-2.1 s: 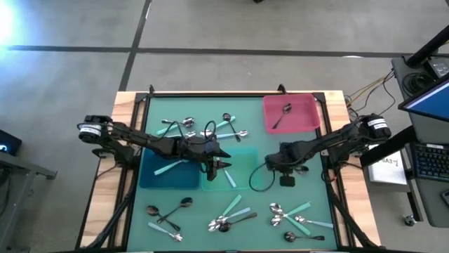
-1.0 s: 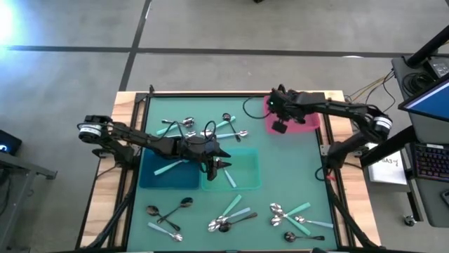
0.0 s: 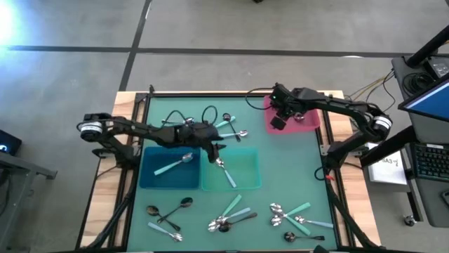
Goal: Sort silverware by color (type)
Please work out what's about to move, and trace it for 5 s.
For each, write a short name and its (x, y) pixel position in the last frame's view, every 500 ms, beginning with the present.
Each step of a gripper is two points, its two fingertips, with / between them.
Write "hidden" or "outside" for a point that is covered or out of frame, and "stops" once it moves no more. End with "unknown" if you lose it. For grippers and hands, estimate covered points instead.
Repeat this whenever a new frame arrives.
green-handled spoon: (218, 126) (218, 126) (218, 126) (218, 126) (210, 124) (201, 129) (192, 144) (180, 159) (172, 165) (175, 171) (175, 171)
robot's left gripper: (223, 139)/(226, 144) (212, 123)/(215, 127) (215, 121)/(218, 127) (213, 126)/(215, 129) (210, 126)/(210, 126) (195, 123)/(195, 123) (198, 129)/(198, 130) (176, 159)/(176, 160) (167, 163)/(168, 166) stops
robot's right gripper: (281, 114)/(282, 111) (272, 114)/(274, 112) (270, 114)/(272, 111) (270, 114)/(272, 111) (270, 114)/(272, 111) (270, 114)/(272, 111) (269, 113)/(271, 110) (251, 115)/(252, 112) (241, 124)/(242, 121) (230, 127)/(231, 124) (230, 130)/(231, 127)

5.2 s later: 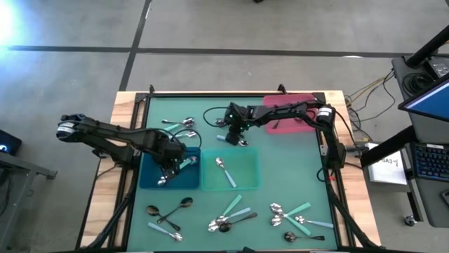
black spoon: (230, 129) (237, 120) (264, 108) (277, 113) (288, 118) stops
black spoon: (179, 123) (179, 123) (179, 123) hidden hidden (179, 123) (179, 123) (179, 124) (179, 124) (182, 118) (191, 110)
robot's left gripper: (167, 161)/(169, 166) (170, 157)/(173, 162) (184, 146)/(187, 151) (185, 136)/(188, 140) (179, 122)/(182, 126) (169, 120)/(172, 124) (172, 118)/(174, 122) (174, 121)/(175, 126) (176, 126)/(176, 126) (178, 120)/(178, 120) (194, 114)/(194, 114)
robot's right gripper: (231, 129)/(231, 129) (236, 119)/(236, 119) (265, 110)/(265, 110) (284, 114)/(285, 114) (290, 119)/(291, 116) (288, 118)/(290, 115) (287, 117)/(290, 114) (287, 117)/(289, 114) (286, 116)/(288, 113) (285, 116)/(288, 113) (260, 116)/(261, 114)

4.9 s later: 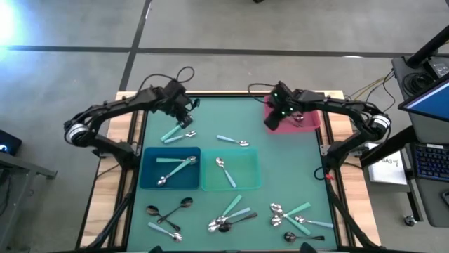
black spoon: (187, 110) (208, 114) (228, 118) (234, 117) (236, 116) (252, 108) (276, 111) (281, 111) stops
robot's left gripper: (188, 115)/(188, 115) (219, 112)/(219, 112) (231, 120)/(231, 120) (235, 121)/(235, 121) (236, 120)/(236, 121) (230, 124)/(230, 127) (199, 131)/(200, 134) (177, 127)/(179, 130) (174, 128)/(176, 130) (175, 126)/(178, 130) (175, 127)/(180, 132)
robot's right gripper: (267, 117)/(269, 115) (238, 116)/(238, 113) (232, 117)/(233, 111) (231, 116)/(231, 113) (232, 113)/(232, 113) (254, 100)/(254, 100) (281, 105)/(281, 105) (285, 105)/(287, 102) (283, 104)/(286, 100) stops

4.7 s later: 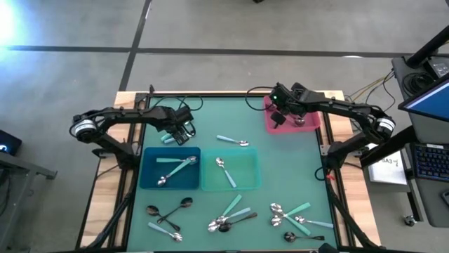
green-handled spoon: (176, 129) (176, 127) (176, 126) (177, 125) (178, 126) (179, 128) (182, 129) (185, 145) (179, 169) (181, 173) (181, 174)
robot's left gripper: (174, 126)/(178, 131) (174, 127)/(179, 131) (175, 126)/(175, 126) (178, 125)/(179, 126) (177, 123)/(181, 128) (179, 131)/(180, 132) (181, 125)/(182, 126) (192, 149)/(193, 150) (176, 167)/(177, 169) (174, 167)/(176, 171) (164, 166)/(165, 171)
robot's right gripper: (282, 104)/(285, 100) (281, 103)/(284, 99) (281, 103)/(284, 99) (281, 102)/(283, 99) (281, 102)/(283, 99) (280, 103)/(282, 100) (280, 103)/(282, 100) (273, 106)/(276, 104) (256, 114)/(258, 111) (240, 118)/(242, 116) (233, 134)/(234, 132)

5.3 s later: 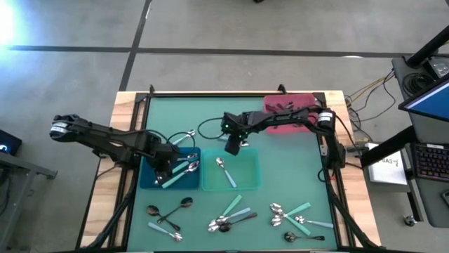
blue-handled spoon: (233, 141) (233, 141) (233, 140) (233, 134) (231, 136) (229, 145) (231, 150) (232, 162) (235, 157) (233, 156) (232, 156)
robot's left gripper: (163, 166)/(164, 171) (162, 166)/(164, 171) (163, 165)/(165, 170) (163, 165)/(165, 170) (165, 162)/(167, 167) (185, 153)/(187, 158) (197, 148)/(199, 153) (201, 149)/(202, 155) (216, 151)/(217, 157) (223, 157)/(223, 163) (222, 152)/(223, 158)
robot's right gripper: (231, 139)/(232, 137) (231, 143)/(232, 139) (232, 137)/(232, 137) (231, 134)/(231, 133) (228, 137)/(228, 136) (229, 145)/(229, 145) (229, 151)/(229, 150) (230, 162)/(229, 161) (234, 157)/(234, 157) (232, 154)/(232, 154) (232, 154)/(232, 153)

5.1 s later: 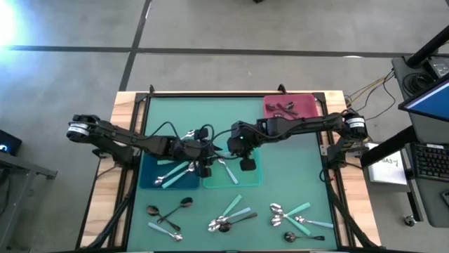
blue-handled spoon: (232, 155) (230, 153) (231, 155) (230, 158) (228, 164) (227, 169) (226, 174) stops
robot's left gripper: (222, 150)/(223, 156) (221, 148)/(221, 154) (221, 153)/(222, 155) (220, 155)/(220, 157) (222, 166)/(222, 168) (222, 168)/(222, 172) (213, 154)/(212, 158) (195, 137)/(196, 140) (181, 135)/(184, 141) (176, 139)/(179, 144) (177, 139)/(177, 140)
robot's right gripper: (232, 154)/(231, 153) (230, 152)/(230, 152) (230, 153)/(230, 152) (238, 156)/(237, 149) (249, 153)/(248, 146) (253, 148)/(252, 141) (256, 142)/(257, 136) (257, 116)/(260, 110) stops

